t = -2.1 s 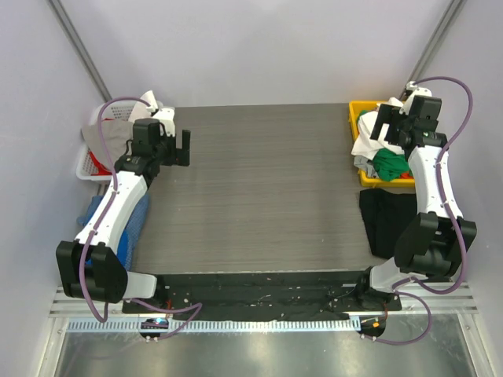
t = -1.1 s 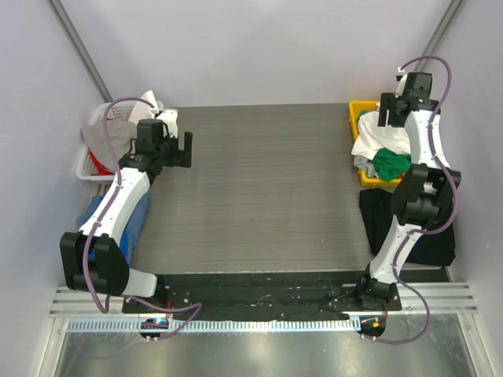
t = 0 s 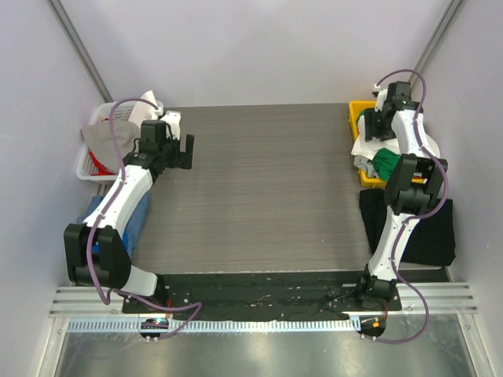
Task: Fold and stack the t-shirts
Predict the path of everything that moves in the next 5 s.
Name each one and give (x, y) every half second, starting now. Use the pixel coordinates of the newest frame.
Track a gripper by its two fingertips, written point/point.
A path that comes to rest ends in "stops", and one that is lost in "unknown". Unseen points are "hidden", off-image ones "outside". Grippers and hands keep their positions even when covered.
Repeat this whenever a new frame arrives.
white t-shirt with black print: (391, 137) (389, 137) (353, 148) (317, 159) (286, 171) (279, 177) (275, 178) (274, 181) (274, 181) (274, 181) (276, 175)
robot's left gripper: (163, 155)/(190, 159) (163, 156)/(190, 160) (163, 157)/(190, 161) (164, 158)/(190, 162) (164, 153)/(190, 158) (165, 149)/(192, 153) (169, 156)/(196, 159) (179, 164)/(204, 169) (187, 191)/(210, 202) (187, 194)/(210, 205) (196, 201)/(218, 212)
robot's right gripper: (366, 140)/(380, 139) (375, 138)/(377, 138) (357, 121)/(357, 121) (320, 100)/(320, 100) (266, 136)/(266, 136) (233, 158)/(233, 158) (218, 170)/(223, 166) (249, 182)/(264, 168) (283, 191)/(299, 179) (288, 190)/(289, 189) (297, 170)/(297, 170)

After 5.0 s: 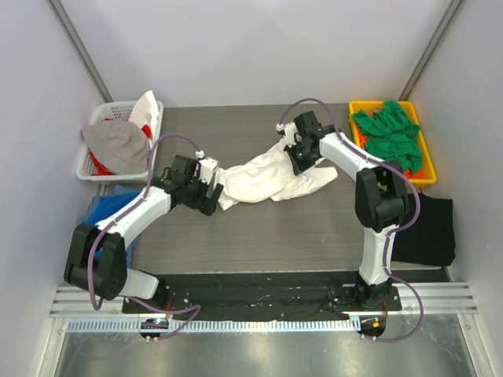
white t-shirt with black print: (276, 175) (281, 172) (282, 172) (280, 172) (280, 169) (283, 167) (287, 167) (290, 169) stops
robot's left gripper: (193, 198)/(215, 209) (212, 203)/(233, 213) (223, 199)/(239, 206) (226, 197)/(227, 197) (215, 170)/(215, 170) (221, 165)/(222, 166) (222, 142)/(233, 153) (221, 154)/(234, 168) (227, 159)/(237, 171) (227, 165)/(236, 175) (228, 162)/(235, 170)
robot's right gripper: (296, 173)/(296, 173) (297, 165)/(297, 165) (296, 166)/(296, 166) (299, 167)/(299, 167) (302, 162)/(302, 162) (309, 161)/(309, 161) (314, 164)/(314, 164) (313, 166)/(313, 166) (314, 172)/(314, 172) stops

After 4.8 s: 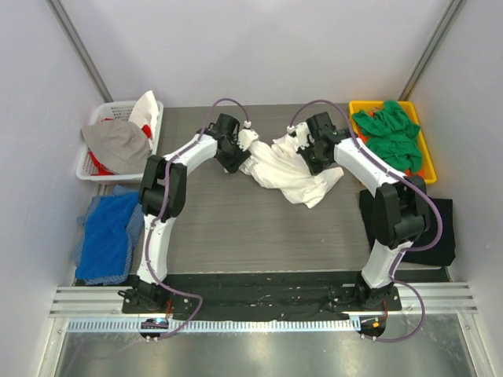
white t-shirt with black print: (291, 170) (290, 171) (288, 174) (284, 181) (281, 191) (279, 192) (282, 191) (283, 190) (283, 189) (282, 186) (279, 180)
robot's left gripper: (228, 162)/(236, 171) (229, 164)/(234, 170) (225, 172)/(225, 172) (215, 188)/(215, 188) (212, 174)/(213, 174) (209, 177)/(209, 177) (208, 179)/(208, 179) (207, 181)/(208, 181) (207, 181)/(208, 181) (204, 184)/(204, 184) (193, 176)/(193, 176)
robot's right gripper: (313, 172)/(313, 172) (313, 172)/(313, 172) (315, 176)/(315, 176) (308, 194)/(308, 194) (300, 220)/(303, 216) (296, 215)/(306, 201) (312, 201)/(326, 190) (315, 212)/(327, 202) (320, 210)/(327, 204) (330, 197)/(330, 197) (345, 171)/(345, 171)

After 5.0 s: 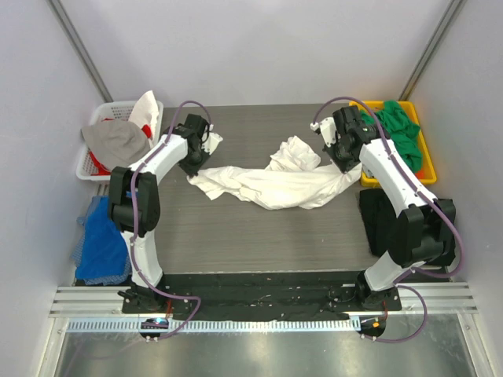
white t-shirt with black print: (279, 180) (281, 184) (283, 187) (280, 188) (268, 187) (264, 186) stops
robot's left gripper: (193, 176)/(193, 176) (192, 174)/(193, 175) (193, 175)/(193, 175) (186, 180)/(186, 180) (172, 179)/(173, 179) (164, 175)/(164, 175) stops
robot's right gripper: (344, 170)/(344, 170) (346, 202)/(355, 194) (346, 208)/(356, 199) (357, 203)/(367, 196) (355, 200)/(364, 194) (349, 206)/(358, 201) (345, 212)/(353, 207) (347, 209)/(355, 205) (349, 207)/(358, 202) (347, 208)/(355, 203) (345, 208)/(353, 204)

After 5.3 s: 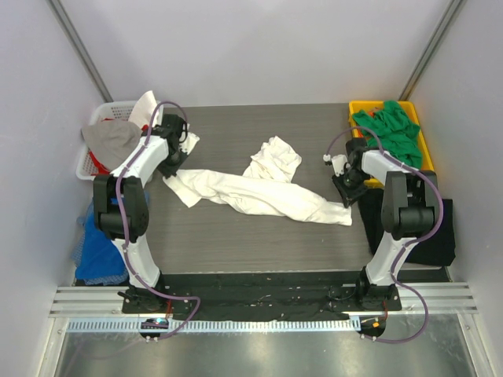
white t-shirt with black print: (260, 186) (263, 184) (270, 178) (266, 148) (254, 142) (256, 144) (261, 144) (267, 132) (273, 112) (273, 123) (267, 137)
robot's left gripper: (168, 176)/(168, 177) (169, 177)/(169, 177) (184, 157)/(185, 157) (174, 112)/(175, 112) (130, 102)/(130, 102) (139, 105)/(139, 105) (158, 102)/(158, 102) (160, 95)/(160, 95) (128, 32)/(128, 32) (127, 42)/(127, 42) (141, 79)/(141, 79)
robot's right gripper: (346, 206)/(348, 205) (347, 205)/(347, 205) (356, 163)/(356, 163) (374, 129)/(374, 129) (390, 131)/(390, 131) (388, 125)/(388, 125) (387, 111)/(387, 111) (405, 84)/(405, 84) (438, 42)/(438, 42) (445, 44)/(445, 44) (421, 75)/(421, 75)

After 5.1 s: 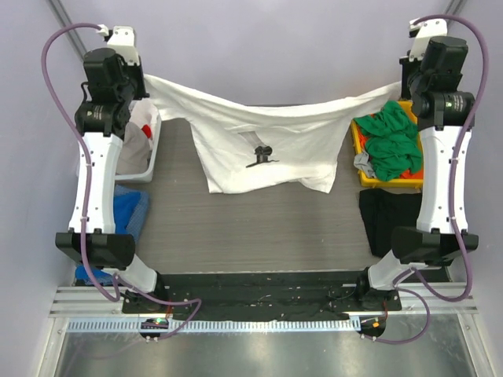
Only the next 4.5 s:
white t-shirt with black print: (266, 141) (268, 130) (270, 146) (269, 167) (274, 181) (278, 196) (281, 200) stops
robot's left gripper: (140, 78)/(141, 78) (149, 54)/(149, 54) (170, 71)/(170, 71) (191, 133)/(191, 133) (190, 186)/(190, 186) (186, 232)/(187, 232) (185, 226)/(185, 226) (188, 220)/(188, 221) stops
robot's right gripper: (414, 79)/(414, 79) (424, 62)/(424, 62) (423, 69)/(423, 69) (399, 118)/(399, 118) (377, 162)/(381, 160) (313, 175)/(324, 165) (250, 171)/(257, 162) (211, 174)/(218, 165) (198, 190)/(203, 180) (198, 189)/(202, 182)

